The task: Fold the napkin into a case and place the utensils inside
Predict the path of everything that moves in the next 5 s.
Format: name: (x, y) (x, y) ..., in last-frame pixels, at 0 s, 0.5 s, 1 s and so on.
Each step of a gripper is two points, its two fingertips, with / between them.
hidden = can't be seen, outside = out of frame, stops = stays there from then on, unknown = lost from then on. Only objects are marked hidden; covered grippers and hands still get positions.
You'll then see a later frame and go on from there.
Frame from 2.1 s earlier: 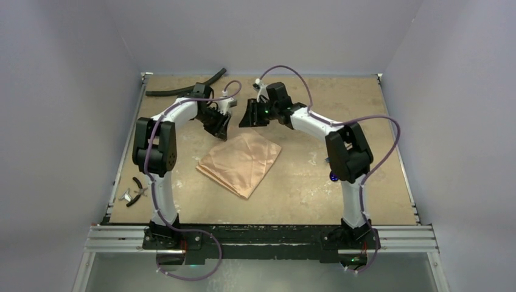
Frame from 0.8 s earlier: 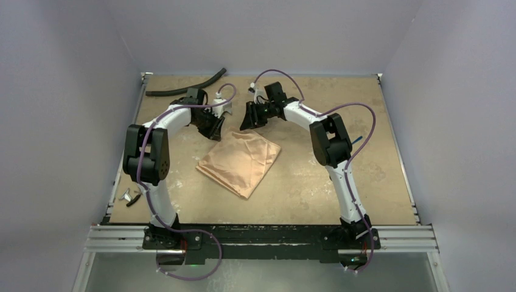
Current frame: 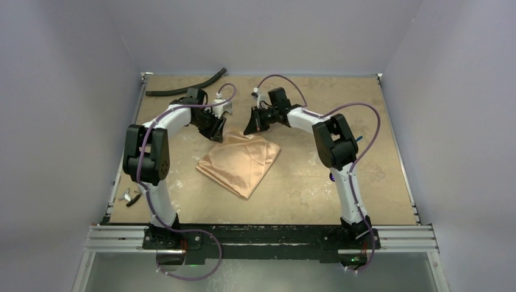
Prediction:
left gripper: (223, 142)/(218, 141) (228, 143)/(224, 142) (234, 137)/(231, 137) (235, 149)/(232, 148) (233, 158)/(229, 157) (230, 162)/(225, 161) (217, 159)/(213, 158) (209, 159)/(205, 159) (205, 159)/(201, 158) stops
right gripper: (244, 135)/(246, 134) (243, 130)/(245, 130) (245, 135)/(248, 135) (248, 145)/(250, 145) (251, 159)/(255, 159) (253, 165)/(260, 165) (243, 171)/(251, 178) (237, 169)/(247, 181) (236, 167)/(247, 181) (237, 167)/(249, 181) (234, 176)/(247, 190)

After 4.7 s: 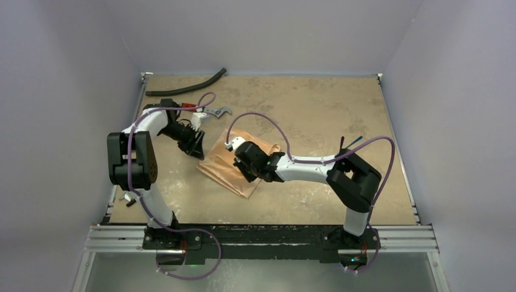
left gripper: (204, 159)/(200, 158) (204, 159)/(200, 158) (204, 159)/(200, 158) (207, 158)/(202, 157) (210, 165)/(205, 164) (207, 167)/(202, 166) (204, 168)/(198, 168) stops
right gripper: (237, 168)/(249, 181) (231, 182)/(246, 197) (229, 183)/(245, 199) (228, 185)/(244, 203) (251, 169)/(259, 174) (266, 156)/(269, 157) (266, 158)/(269, 158) (255, 151)/(260, 150) (234, 140)/(242, 139) (237, 134)/(245, 133) (235, 135)/(243, 134)

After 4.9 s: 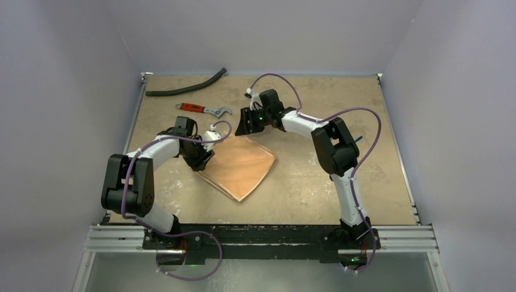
right gripper: (235, 135)/(244, 134) (235, 136)/(243, 135) (234, 137)/(242, 136) (233, 139)/(240, 138) (229, 140)/(237, 138) (231, 132)/(239, 131) (234, 124)/(242, 124) (236, 119)/(244, 119) (233, 128)/(241, 128) (227, 130)/(235, 129) (226, 126)/(234, 126)

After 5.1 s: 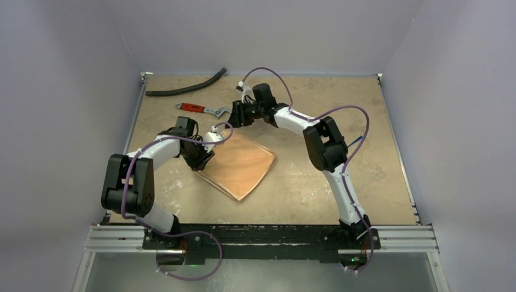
left gripper: (203, 170)/(197, 170) (202, 171)/(196, 171) (200, 171)/(194, 171) (198, 172)/(192, 172) (198, 174)/(191, 175) (203, 166)/(194, 175) (207, 155)/(195, 168) (206, 150)/(193, 158) (208, 162)/(197, 193) (208, 177)/(198, 191) (206, 177)/(200, 187)
right gripper: (227, 127)/(235, 127) (243, 151)/(246, 151) (252, 156)/(255, 155) (262, 160)/(265, 160) (266, 159)/(268, 159) (261, 150)/(264, 151) (256, 146)/(262, 151) (252, 149)/(262, 160) (253, 165)/(264, 178) (251, 165)/(263, 181) (243, 177)/(254, 192)

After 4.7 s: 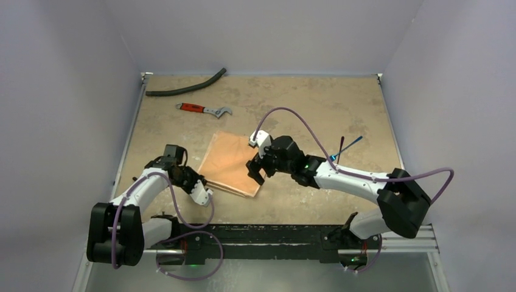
peach cloth napkin: (236, 164) (237, 162) (237, 161) (237, 161) (237, 161) (236, 159) (236, 159) (237, 158) (238, 157) (240, 155) (241, 153)
left gripper: (206, 179)/(199, 189) (206, 176)/(200, 186) (205, 171)/(201, 181) (204, 168)/(201, 177) (204, 168)/(201, 177) (204, 167)/(201, 177) (207, 170)/(201, 179) (209, 172)/(203, 180) (210, 172)/(204, 178) (210, 169)/(206, 174) (211, 165)/(207, 170)
right gripper: (248, 169)/(261, 185) (240, 183)/(248, 198) (236, 192)/(239, 206) (237, 191)/(239, 205) (239, 190)/(240, 203) (239, 190)/(241, 198) (239, 190)/(242, 197) (241, 188)/(244, 194) (243, 185)/(245, 189) (245, 182)/(247, 186) (247, 178)/(249, 182)

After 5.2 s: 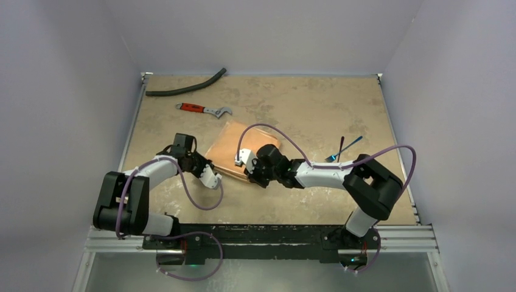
peach cloth napkin: (242, 152) (239, 156) (239, 157) (239, 157) (239, 157) (239, 157) (237, 157) (238, 160) (232, 167) (219, 186) (231, 172)
left gripper: (212, 163)/(208, 168) (210, 160)/(205, 167) (209, 158)/(204, 171) (208, 160)/(203, 170) (207, 161)/(203, 169) (207, 163)/(204, 170) (207, 165)/(204, 171) (205, 166)/(202, 172) (202, 166)/(200, 171) (198, 165)/(197, 170) (213, 144)/(210, 145)
right gripper: (248, 176)/(250, 181) (245, 172)/(260, 186) (248, 168)/(248, 198) (248, 169)/(245, 200) (247, 167)/(243, 200) (246, 173)/(244, 197) (246, 184)/(247, 194) (245, 187)/(247, 193) (246, 187)/(248, 192) (246, 202)/(247, 206) (256, 154)/(259, 156)

